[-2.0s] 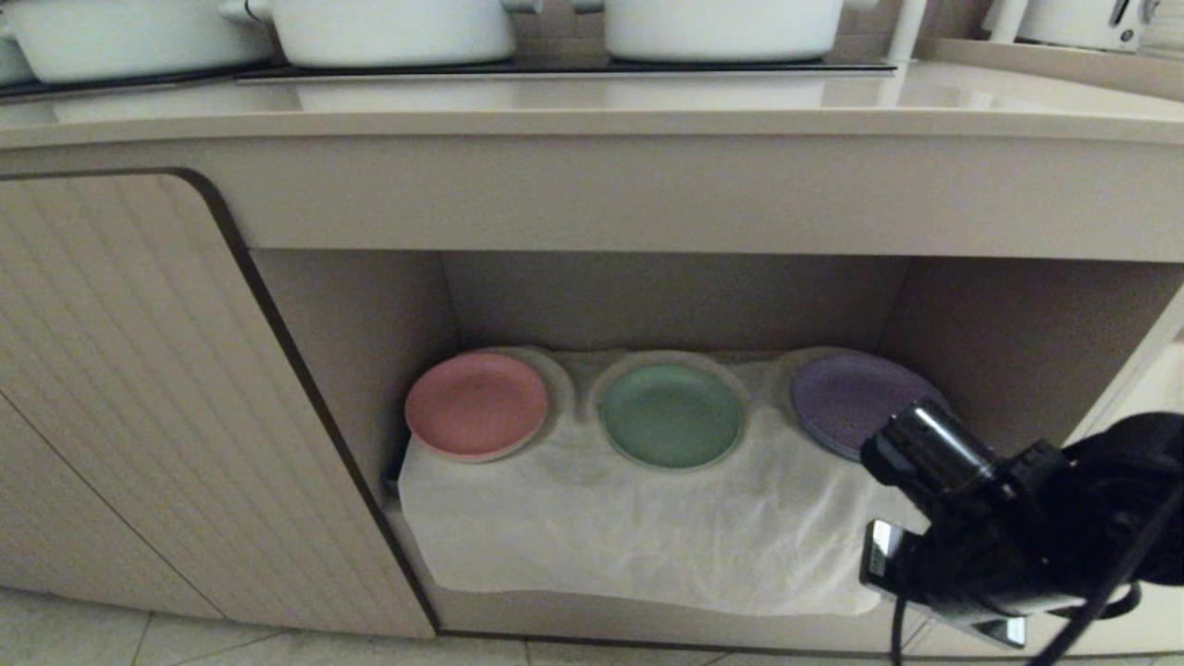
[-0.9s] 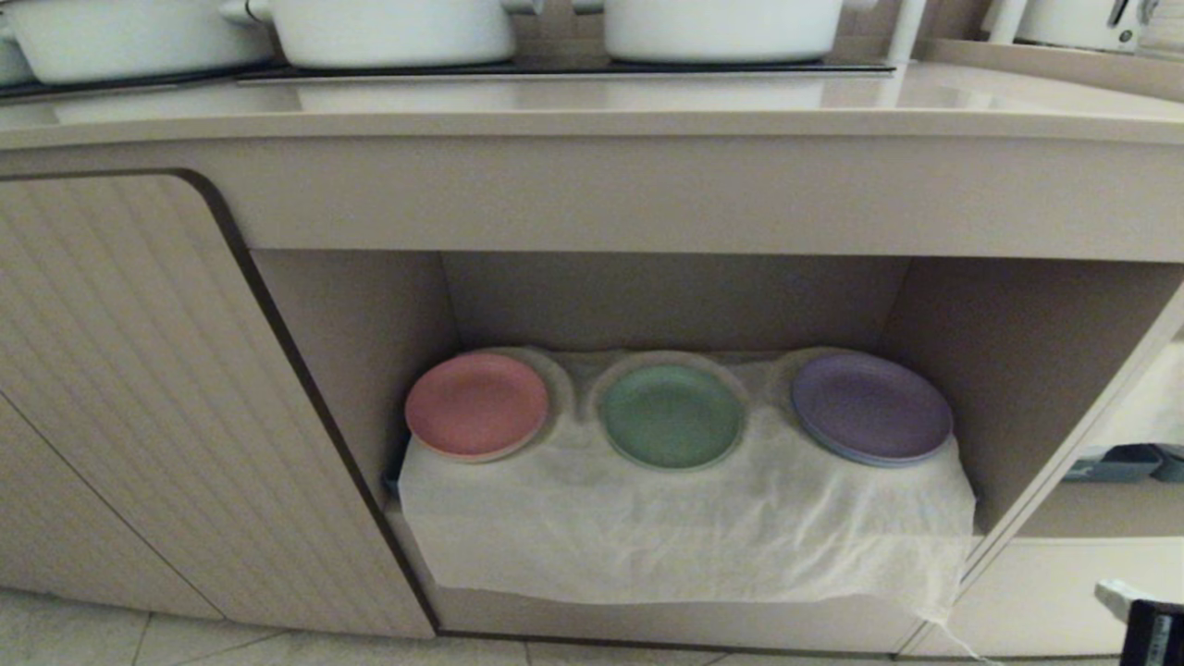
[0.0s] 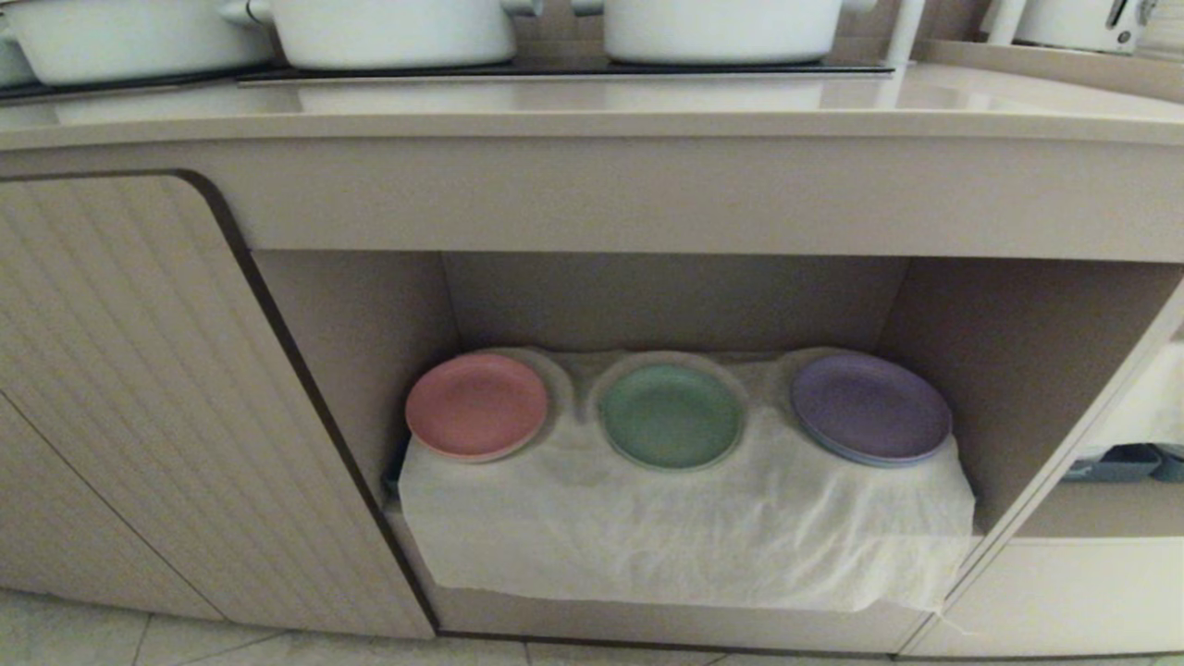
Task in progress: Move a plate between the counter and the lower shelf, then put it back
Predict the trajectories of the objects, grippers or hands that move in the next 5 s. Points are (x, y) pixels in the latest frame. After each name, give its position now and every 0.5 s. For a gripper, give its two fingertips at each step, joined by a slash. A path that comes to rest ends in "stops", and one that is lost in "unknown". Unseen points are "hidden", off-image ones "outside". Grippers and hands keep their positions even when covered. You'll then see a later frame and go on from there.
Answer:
robot's right gripper: outside outside outside outside outside outside outside outside outside (1107, 586)/(1111, 584) (968, 509)/(970, 507)

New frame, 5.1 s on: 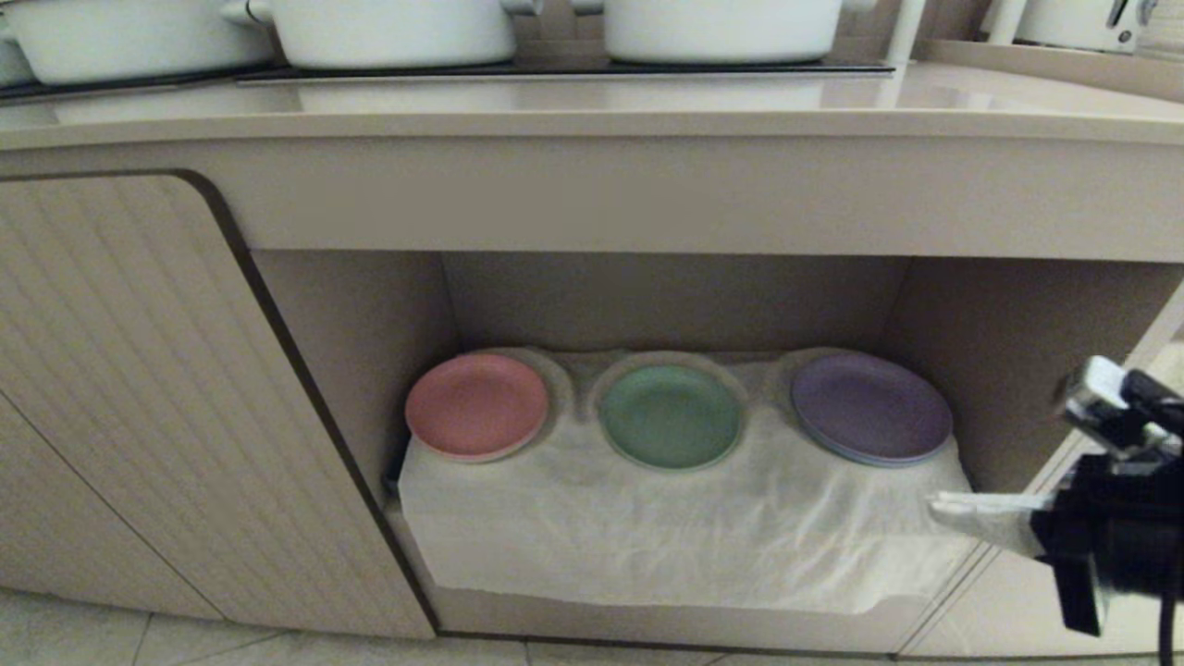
robot's right gripper: (930, 512)/(932, 509) (847, 532)/(849, 529) (814, 521)/(816, 519) (768, 488)/(771, 487) (752, 486)/(754, 485) (741, 460)/(744, 460) (729, 443)/(732, 443) (730, 432)/(733, 433) (734, 424)/(736, 425) stops

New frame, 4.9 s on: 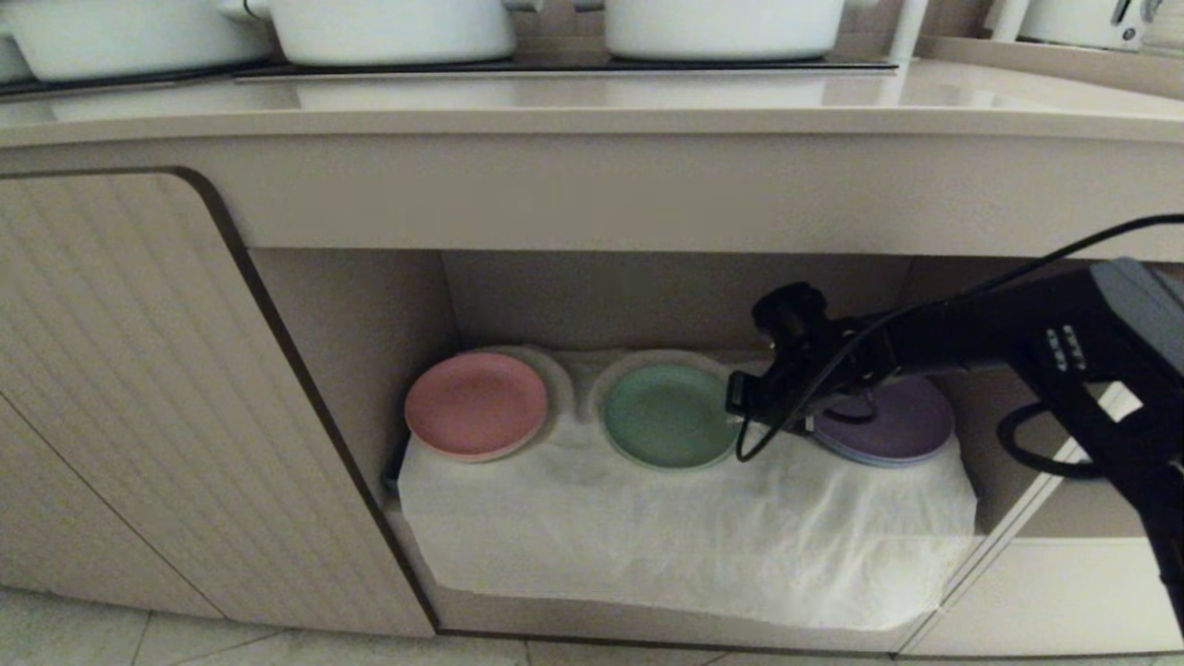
green plate: (672, 414) (672, 414) (672, 414) (672, 414) (672, 414) (672, 414) (672, 414) (661, 413) (643, 414) (648, 421) (659, 438)
robot's right gripper: (731, 419)/(740, 422) (712, 407)/(756, 420) (699, 401)/(756, 418) (683, 404)/(745, 422) (681, 407)/(744, 426) (676, 405)/(739, 424) (675, 404)/(738, 423) (687, 408)/(726, 420) (705, 413)/(707, 414) (708, 416)/(710, 417) (723, 434)/(725, 435)

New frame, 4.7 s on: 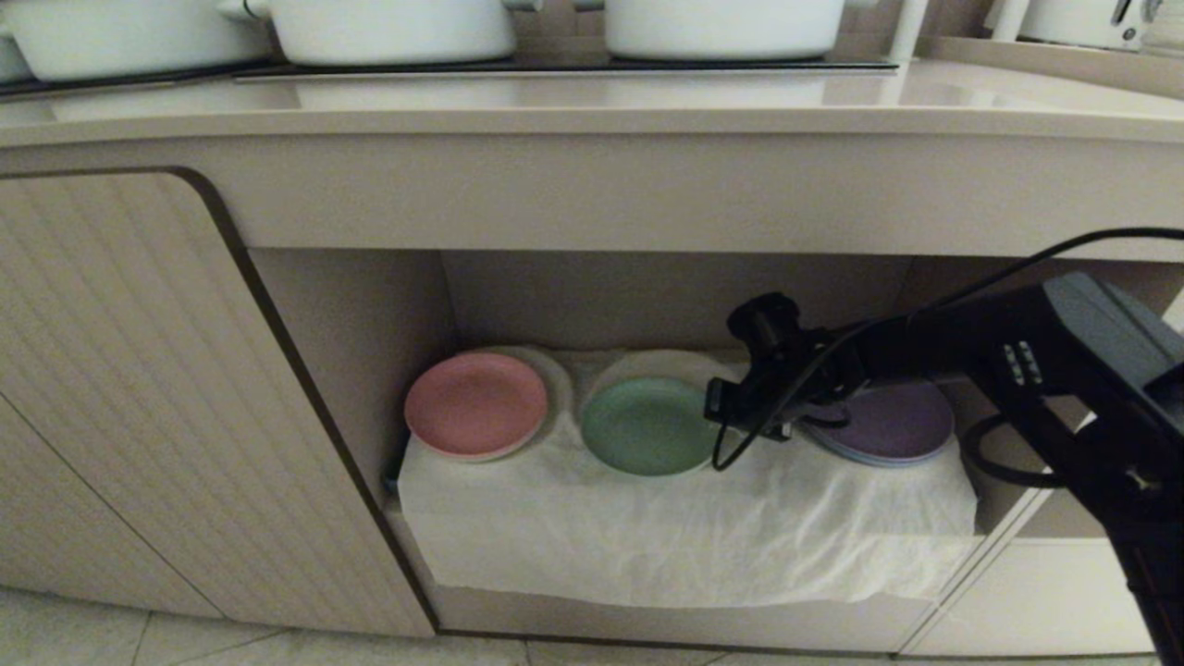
green plate: (653, 427) (663, 447) (675, 468) (693, 490) (722, 521) (761, 559) (827, 599) (868, 614) (914, 611) (969, 636) (980, 641)
robot's right gripper: (714, 424)/(717, 425) (729, 443)/(732, 444) (746, 463)/(748, 463) (768, 484)/(771, 485) (796, 506)/(799, 506) (846, 544)/(849, 545) (924, 590)/(928, 591) (966, 608)/(970, 609) (1019, 607)/(1023, 608) outside (1126, 664)/(1131, 664)

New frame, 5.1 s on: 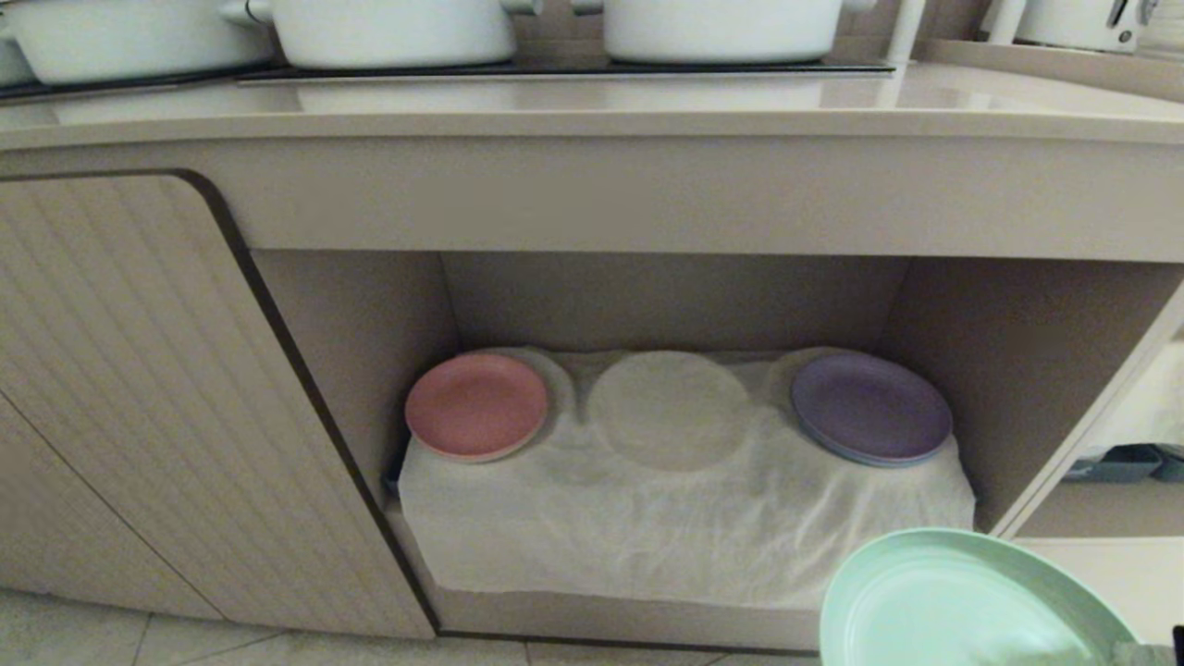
green plate: (980, 640) (979, 636) (985, 631) (991, 643) (1003, 639) (1011, 641) stops
robot's right gripper: (1124, 657)/(1129, 657) (1121, 653)/(1125, 654) (1127, 657)/(1132, 658) outside outside outside outside outside stops

